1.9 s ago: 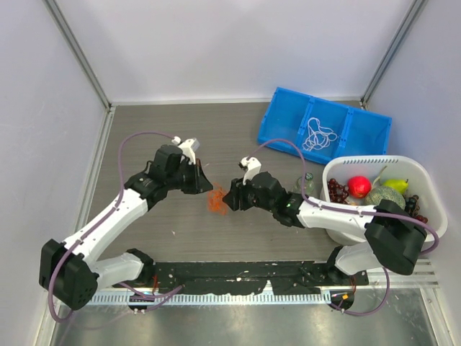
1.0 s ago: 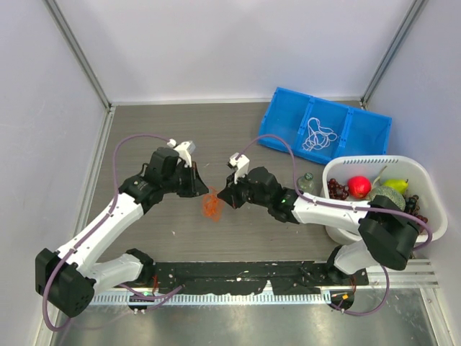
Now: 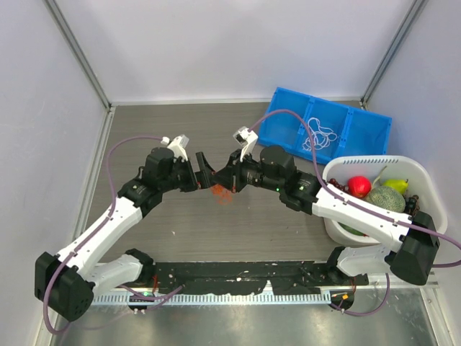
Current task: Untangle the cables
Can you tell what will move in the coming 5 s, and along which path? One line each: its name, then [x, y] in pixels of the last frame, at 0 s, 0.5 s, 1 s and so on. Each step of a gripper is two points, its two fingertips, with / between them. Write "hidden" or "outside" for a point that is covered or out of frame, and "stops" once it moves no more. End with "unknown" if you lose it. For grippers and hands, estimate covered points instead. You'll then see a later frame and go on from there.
orange cable: [222, 190] [205, 153] [233, 153] [243, 172] [219, 160] [221, 117] [227, 127] [248, 132] [290, 118] [290, 115] [285, 125]
orange cable: [223, 193] [207, 188] [243, 190] [254, 227] [225, 195] [226, 197] [229, 201] stops
orange cable: [223, 193] [207, 189] [243, 190] [254, 227] [225, 195] [226, 197] [229, 201] stops
robot's left gripper: [204, 182]/[223, 178] [194, 198]/[213, 190] [187, 196]/[206, 188] [214, 180]/[226, 193] [231, 153]/[243, 165] [218, 175]/[225, 176] [201, 172]/[216, 171] [181, 162]/[203, 162] [182, 133]/[207, 140] [178, 143]/[203, 152] [178, 143]/[203, 151]
robot's right gripper: [211, 178]/[211, 178] [209, 141]/[210, 141] [240, 118]/[240, 118] [239, 125]/[240, 124] [221, 125]/[222, 124] [231, 83]/[231, 82] [238, 103]/[239, 102] [256, 99]/[257, 98] [298, 65]/[299, 65] [310, 53]/[311, 53] [292, 106]/[292, 106]

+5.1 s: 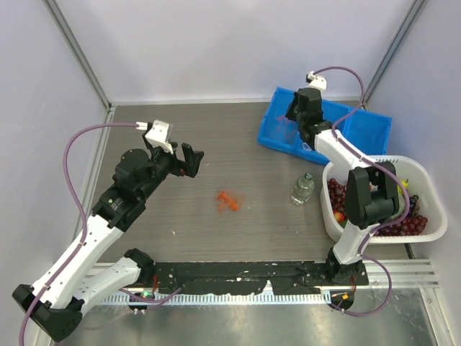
orange cable: [229, 201] [229, 201] [229, 201] [229, 201] [229, 201] [229, 201] [228, 200] [238, 185] [206, 180] [208, 178] [191, 170]
orange cable: [229, 201] [229, 201] [229, 201] [229, 201] [229, 201] [229, 201] [228, 200] [240, 187] [204, 191] [212, 187] [196, 194]
robot's left gripper: [178, 143]/[203, 151] [179, 144]/[204, 152] [182, 145]/[206, 153] [184, 146]/[208, 154] [208, 174]/[225, 177] [205, 197]/[222, 197] [205, 198]/[221, 198] [201, 187]/[216, 194] [193, 165]/[210, 179] [199, 157]/[215, 168] [205, 168]/[213, 170]
robot's right gripper: [291, 107]/[292, 107] [281, 111]/[293, 113] [236, 161]/[248, 159] [236, 195]/[247, 193] [238, 194]/[248, 193] [235, 196]/[243, 198] [241, 194]/[242, 194] [225, 165]/[225, 165] [202, 151]/[203, 151] [193, 154]/[193, 154] [186, 142]/[186, 142]

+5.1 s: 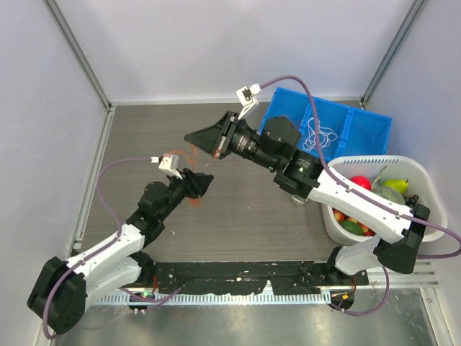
orange cable: [189, 169] [207, 135] [229, 116] [249, 115] [286, 113] [244, 145] [233, 122] [235, 111] [241, 138] [241, 178] [245, 210]
orange cable: [194, 195] [198, 193] [190, 183] [187, 179] [189, 176] [196, 188] [209, 190] [217, 196] [216, 199] [209, 198] [212, 204]
robot's left gripper: [204, 173]/[212, 174] [199, 187]/[207, 186] [195, 189]/[203, 187] [188, 187]/[197, 184] [186, 188]/[195, 185] [179, 191]/[198, 184] [197, 199]/[214, 194] [208, 229]/[225, 223] [210, 232]/[225, 233] [214, 211]/[229, 212] [195, 217]/[216, 218]
robot's right gripper: [186, 138]/[186, 138] [203, 97]/[203, 97] [259, 69]/[259, 69] [294, 69]/[294, 69] [337, 64]/[337, 63] [261, 80]/[262, 80] [248, 38]/[249, 38] outside [248, 35]/[249, 35] [243, 132]/[243, 132] [246, 184]/[259, 180]

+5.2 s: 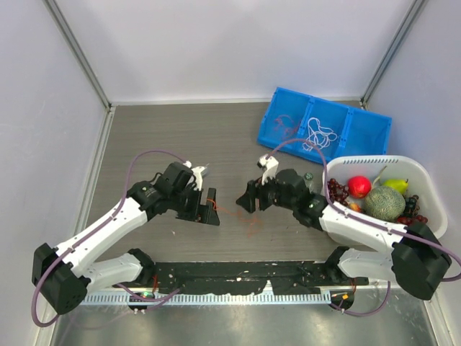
orange cable: [246, 220] [246, 226] [245, 226] [250, 210] [245, 214] [241, 218] [243, 224] stops
orange cable: [213, 206] [215, 214] [215, 206] [234, 159] [221, 178] [209, 199] [216, 203] [223, 201] [219, 195] [219, 202] [219, 194]
robot's left gripper: [199, 220]/[219, 223] [208, 229]/[224, 233] [205, 232]/[222, 236] [197, 229]/[217, 230] [186, 201]/[203, 204] [192, 206]/[209, 208] [208, 203]/[218, 208] [224, 181]/[229, 189] [215, 181]/[221, 192] [214, 184]/[221, 192] [221, 176]/[230, 185]
robot's right gripper: [237, 202]/[249, 194] [214, 227]/[219, 213] [213, 203]/[213, 203] [239, 166]/[239, 166] [227, 206]/[241, 200] [227, 216]/[237, 208] [230, 209]/[230, 209] [223, 188]/[223, 188] [225, 182]/[225, 182] [223, 184]/[223, 184] [220, 184]/[220, 184]

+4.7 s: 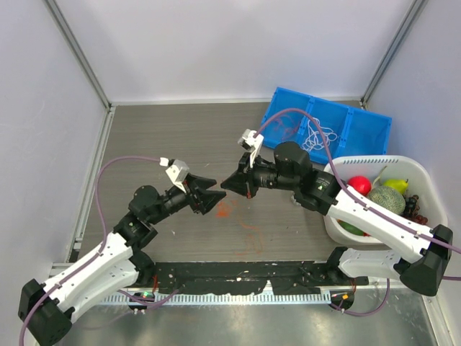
orange cable: [246, 229] [241, 225] [218, 146] [232, 155] [273, 102] [279, 117] [282, 126] [281, 131] [278, 134] stops
orange cable: [223, 208] [215, 180] [217, 179] [213, 183] stops
robot's left gripper: [216, 181]/[225, 192] [214, 171]/[226, 175] [197, 182]/[211, 181] [169, 171]/[191, 174] [181, 151]/[207, 162] [177, 156]/[203, 169] [174, 154]/[201, 168] stops
robot's right gripper: [222, 185]/[222, 184] [217, 179]/[217, 179] [220, 120]/[220, 119] [228, 120]/[228, 119] [274, 59]/[274, 59] [285, 77]/[285, 77] [298, 102]/[299, 103] [293, 109]/[294, 110] [289, 108]/[299, 111] [260, 137]/[272, 137] [259, 145]/[268, 143]

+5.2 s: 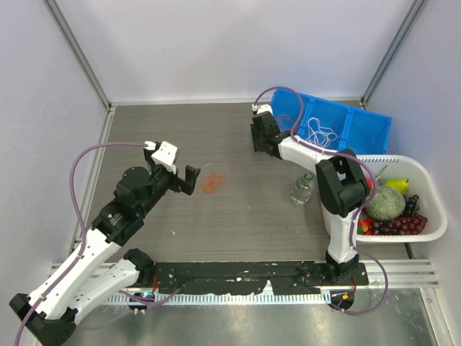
orange cable: [278, 135] [278, 135] hidden [286, 128] stops
orange cable: [212, 183] [212, 183] [212, 183] [212, 183] [212, 183] [212, 183] [212, 184] [213, 184] [224, 176] [234, 180] [236, 181]
robot's left gripper: [174, 155]/[200, 169] [174, 156]/[200, 169] [174, 156]/[201, 169] [175, 156]/[201, 169] [176, 156]/[202, 170] [176, 157]/[202, 170] [177, 157]/[202, 170] [177, 157]/[202, 170] [193, 161]/[211, 171] [221, 175]/[229, 181] [230, 182]/[234, 185]
robot's right gripper: [259, 145]/[268, 143] [265, 145]/[265, 145] [281, 116]/[283, 116] [267, 135]/[278, 134] [225, 161]/[236, 159] [213, 177]/[222, 177] [208, 175]/[214, 176] [209, 178]/[209, 178] [219, 160]/[219, 160] [229, 164]/[229, 164] [227, 164]/[228, 164]

